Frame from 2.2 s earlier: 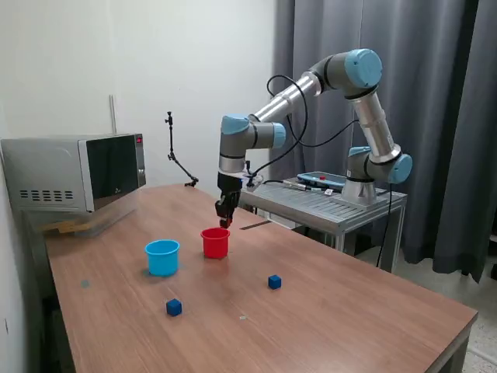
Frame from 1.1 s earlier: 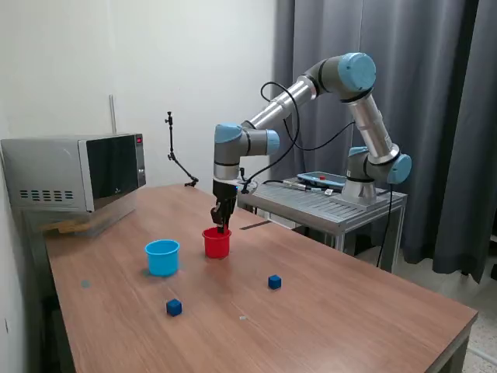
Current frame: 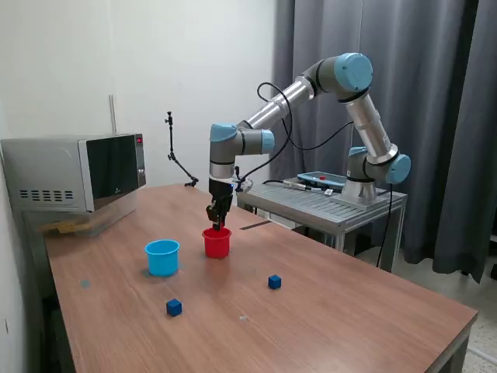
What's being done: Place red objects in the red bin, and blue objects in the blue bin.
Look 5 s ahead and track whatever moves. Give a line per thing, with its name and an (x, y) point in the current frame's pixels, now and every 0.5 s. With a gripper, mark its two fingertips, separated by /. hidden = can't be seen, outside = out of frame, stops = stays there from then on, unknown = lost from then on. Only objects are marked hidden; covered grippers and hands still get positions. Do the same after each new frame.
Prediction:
gripper: (219, 228)/(219, 228) (222, 224)/(217, 229) (225, 219)/(213, 230) (239, 218)/(234, 231) (293, 217)/(304, 231) (313, 217)/(332, 229) (309, 218)/(329, 230) (315, 242)/(337, 255) (310, 258)/(332, 274) (291, 254)/(313, 269) (287, 257)/(308, 273)

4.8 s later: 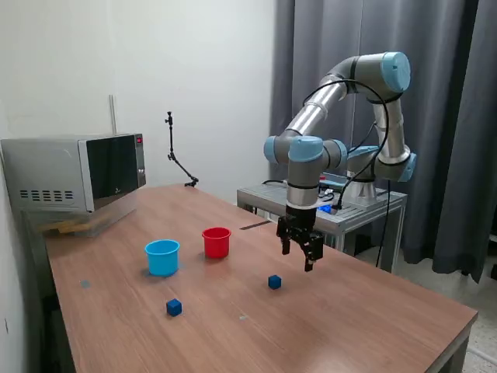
gripper: (287, 255)/(308, 270) (287, 259)/(308, 275) (284, 264)/(304, 281) (285, 267)/(306, 283) (283, 268)/(303, 285) (278, 268)/(297, 285) (275, 270)/(293, 287) (272, 271)/(290, 288) (267, 271)/(285, 287) stops

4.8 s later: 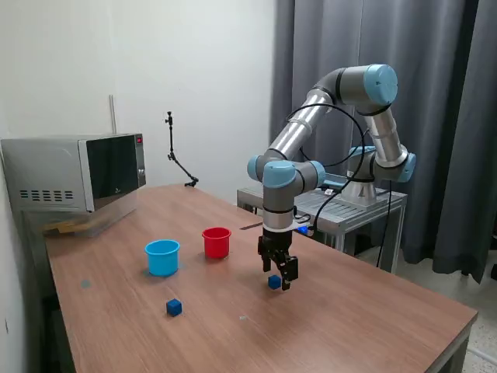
blue cube: (274, 282) (274, 282) (274, 282) (274, 282) (274, 283) (264, 272) (239, 245) (213, 222) (193, 216) (182, 222) (175, 228)
gripper: (268, 272)/(285, 288) (267, 271)/(285, 288) (268, 273)/(285, 290) (267, 273)/(285, 290) (276, 286)/(276, 286) (273, 285)/(273, 285) (242, 251)/(242, 251) (210, 220)/(210, 220) (192, 217)/(192, 217) (180, 224)/(180, 224) (173, 230)/(173, 230)

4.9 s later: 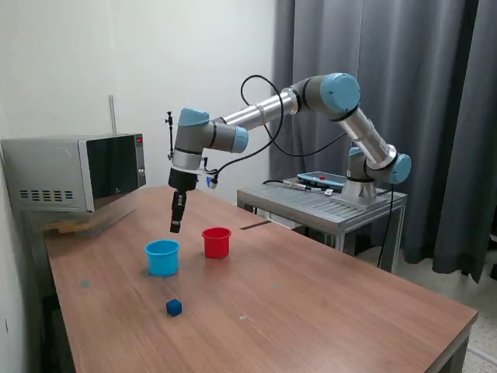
blue cube: (175, 227) (172, 232) (169, 236) (169, 237) (169, 238) (169, 239) (168, 239) (168, 242) hidden hidden hidden
gripper: (174, 229)/(174, 229) (169, 235)/(169, 235) (168, 238)/(168, 238) (168, 240)/(168, 240) (168, 240)/(168, 240) (168, 240)/(168, 240) (167, 241)/(167, 241) (166, 241)/(166, 241) (167, 241)/(167, 241) (168, 232)/(168, 244) (186, 247)/(196, 259)

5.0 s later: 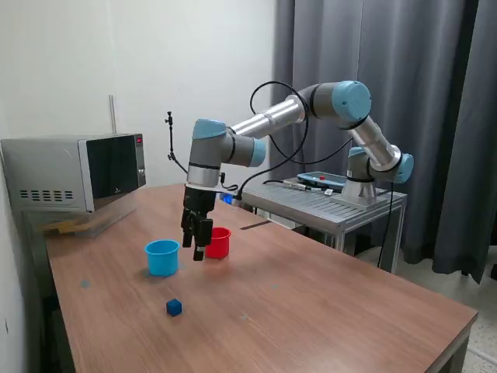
gripper: (186, 247)/(196, 259) (199, 259)/(218, 268) (189, 265)/(207, 277) (179, 263)/(196, 276) (181, 280)/(202, 293) (179, 290)/(202, 303) (173, 291)/(195, 305) (168, 296)/(189, 310) (163, 294)/(181, 309) (163, 293)/(180, 308) (166, 295)/(184, 310)

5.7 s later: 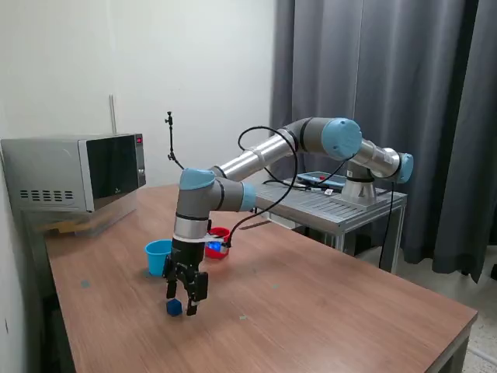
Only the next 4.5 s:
gripper: (172, 298)/(191, 313) (169, 286)/(191, 300) (170, 283)/(191, 297) (168, 286)/(189, 300) (168, 291)/(190, 305) (168, 291)/(188, 305) (170, 293)/(189, 308) stops

